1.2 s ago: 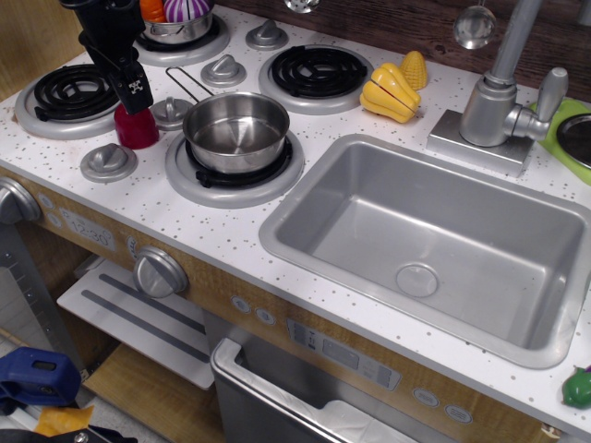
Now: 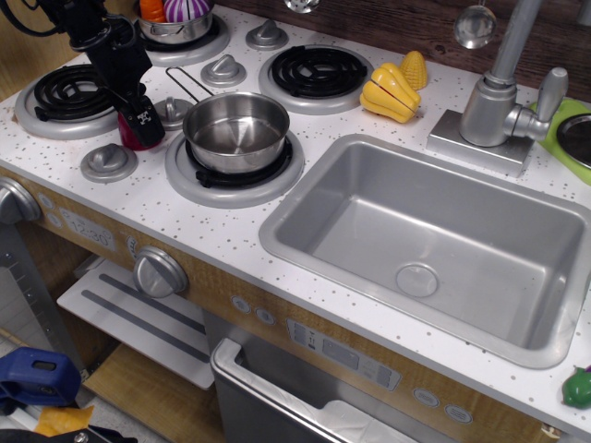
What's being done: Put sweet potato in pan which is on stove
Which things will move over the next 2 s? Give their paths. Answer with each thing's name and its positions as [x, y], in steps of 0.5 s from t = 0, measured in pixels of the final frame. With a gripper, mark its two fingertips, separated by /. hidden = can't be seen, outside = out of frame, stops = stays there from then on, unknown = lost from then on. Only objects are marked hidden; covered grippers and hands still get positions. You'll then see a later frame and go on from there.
dark red toy sweet potato: [139, 127] [143, 129] [150, 90] [180, 80] [217, 104]
black robot gripper: [153, 141]/[127, 114] [158, 143]/[133, 118] [168, 107]/[139, 82] [200, 96]/[169, 72] [238, 118]/[206, 96]

